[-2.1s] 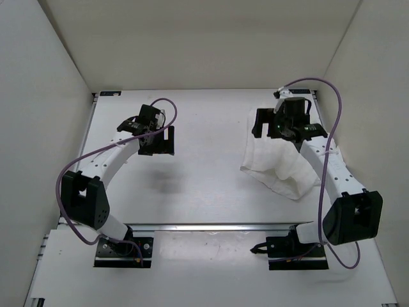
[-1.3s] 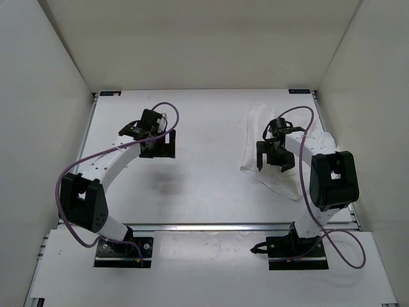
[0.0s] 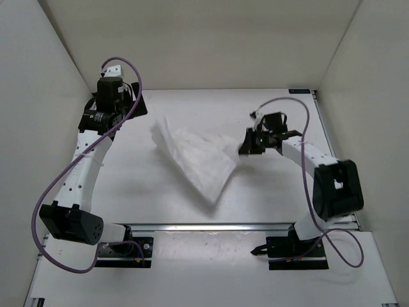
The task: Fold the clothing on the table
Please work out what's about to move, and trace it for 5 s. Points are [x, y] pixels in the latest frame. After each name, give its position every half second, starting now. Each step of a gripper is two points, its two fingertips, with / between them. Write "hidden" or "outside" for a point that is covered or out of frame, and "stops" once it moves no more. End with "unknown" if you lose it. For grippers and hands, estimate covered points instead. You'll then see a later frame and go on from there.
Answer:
white pleated skirt: [200, 159] [204, 164] [209, 169] [208, 171] [202, 173] [204, 184] [204, 184] [204, 184] [208, 182] stops
robot's left gripper: [118, 109]/[142, 104] [177, 141]/[197, 145] [210, 164]/[211, 165] [201, 167]/[201, 167] [209, 190]/[209, 190] [187, 132]/[187, 132] [203, 160]/[203, 160] [195, 168]/[195, 168] [177, 157]/[193, 157] [166, 141]/[182, 139] [165, 145]/[180, 144]
robot's right gripper: [239, 152]/[239, 152] [258, 156]/[266, 157] [262, 161]/[262, 161] [245, 173]/[245, 173] [231, 132]/[231, 132] [245, 118]/[245, 118] [244, 182]/[244, 182] [239, 172]/[239, 172] [232, 140]/[242, 141] [238, 140]/[249, 141] [235, 140]/[246, 140]

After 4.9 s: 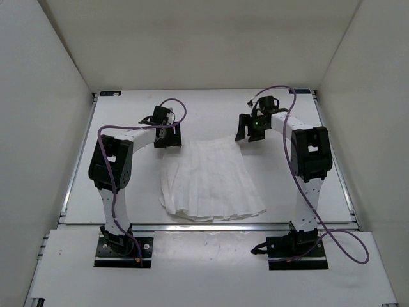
white pleated skirt: [208, 182] [208, 182] [214, 140] [214, 135] [212, 153] [214, 126] [213, 146] [202, 153] [209, 128] [211, 146] [213, 180]
robot's left gripper: [165, 145]/[181, 144] [172, 145]/[173, 145] [177, 122]/[177, 122] [179, 89]/[179, 89] [170, 167]/[170, 167] [176, 109]/[176, 109] [175, 147]/[175, 147] [171, 128]/[171, 128] [175, 73]/[175, 73] [175, 162]/[175, 162] [173, 158]/[173, 158]
robot's right gripper: [236, 140]/[246, 140] [233, 142]/[234, 142] [236, 108]/[236, 108] [252, 93]/[252, 93] [241, 166]/[241, 166] [248, 108]/[248, 108] [248, 150]/[248, 150] [251, 129]/[251, 129] [252, 72]/[252, 72] [249, 157]/[249, 157] [243, 160]/[243, 160]

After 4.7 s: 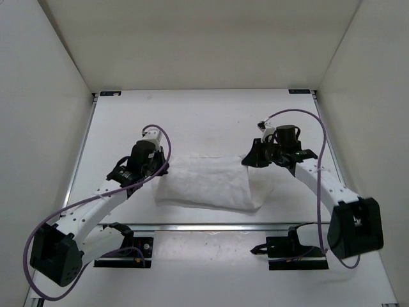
white pleated skirt: [211, 183] [214, 178] [216, 175] [216, 176] [215, 172] [214, 165] [214, 165] [213, 165] [211, 163] [211, 162] [208, 161]
robot's left gripper: [167, 164]/[167, 164] [180, 149]/[180, 149] [177, 142]/[193, 143] [184, 134]/[184, 134] [187, 169]/[187, 169] [187, 177]/[187, 177] [186, 170]/[186, 170] [185, 171]/[185, 171] [188, 171]/[188, 171] stops
robot's right gripper: [244, 162]/[244, 162] [247, 161]/[247, 161] [249, 168]/[255, 169] [240, 155]/[240, 155] [237, 185]/[237, 185] [238, 160]/[239, 160] [252, 146]/[272, 148] [247, 167]/[265, 169] [251, 162]/[267, 168] [243, 158]/[257, 164] [250, 160]/[251, 160]

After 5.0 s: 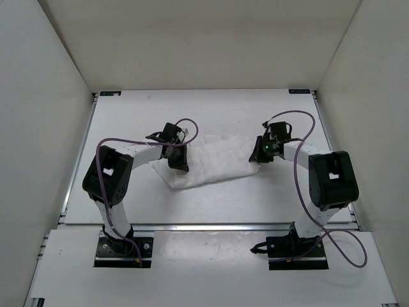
robot's left gripper: [188, 169]/[188, 169] [181, 159]/[181, 159] [190, 162]/[190, 162] [200, 156]/[200, 156] [200, 156]/[200, 156] [188, 156]/[189, 155] [187, 130]/[187, 130] [194, 182]/[194, 182] [178, 144]/[194, 141] [158, 169]/[179, 169] [153, 169]/[174, 169]
robot's right gripper: [250, 160]/[251, 160] [255, 152]/[255, 152] [242, 135]/[242, 135] [209, 146]/[209, 146] [193, 158]/[193, 158] [188, 150]/[195, 148] [217, 157]/[217, 157] [220, 169]/[220, 169] [232, 124]/[245, 123] [234, 159]/[249, 158] [234, 161]/[249, 160]

